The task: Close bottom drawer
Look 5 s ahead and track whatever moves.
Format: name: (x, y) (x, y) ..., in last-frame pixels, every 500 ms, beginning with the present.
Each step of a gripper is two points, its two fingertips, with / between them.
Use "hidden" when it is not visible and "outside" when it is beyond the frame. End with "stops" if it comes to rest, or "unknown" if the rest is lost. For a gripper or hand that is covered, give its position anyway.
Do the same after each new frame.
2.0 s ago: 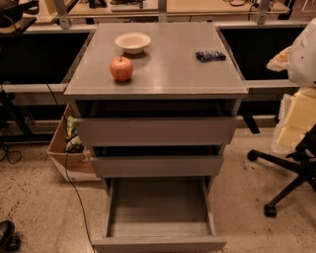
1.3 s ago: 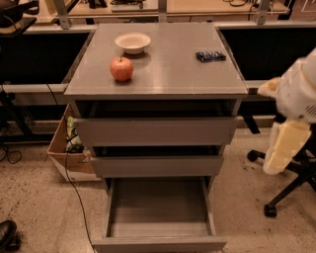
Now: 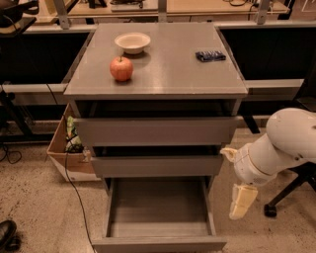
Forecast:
robot gripper: (221, 151)/(234, 217) (210, 161)/(219, 223) (197, 171)/(204, 226) (190, 177)/(195, 227) (188, 179)/(193, 229) (184, 187)/(188, 235) (184, 196)/(185, 243) (184, 204)/(183, 249) (184, 210)/(182, 251) (181, 212)/(179, 251) (176, 216)/(175, 239)

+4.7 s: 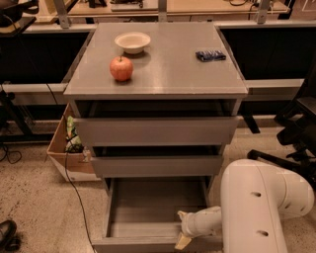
gray drawer: (159, 214) (159, 207) (159, 204) (159, 201) (159, 201) stops
robot gripper: (178, 212)/(177, 248) (174, 217)/(173, 234) (171, 217)/(171, 227) (169, 213)/(169, 223) (167, 200)/(170, 227) (167, 191)/(171, 232) (168, 207)/(170, 228) (169, 220)/(169, 225) (168, 220)/(168, 225) (167, 218)/(167, 223) (166, 216)/(165, 222)

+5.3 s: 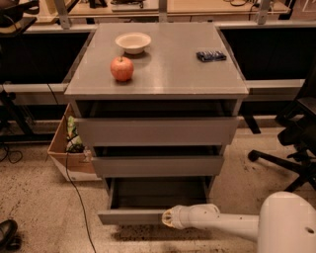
gray drawer: (159, 198) (159, 194) (159, 192) (159, 191) (159, 189) (159, 188) (159, 186) stops
robot gripper: (164, 215)/(163, 220) (162, 212)/(161, 217) (162, 208)/(161, 212) (164, 205)/(164, 210) (166, 202)/(165, 206) (164, 199)/(164, 203) (158, 197)/(157, 201) (156, 194)/(156, 198) (154, 191)/(154, 195) (155, 189)/(155, 193) (171, 194)/(170, 198)

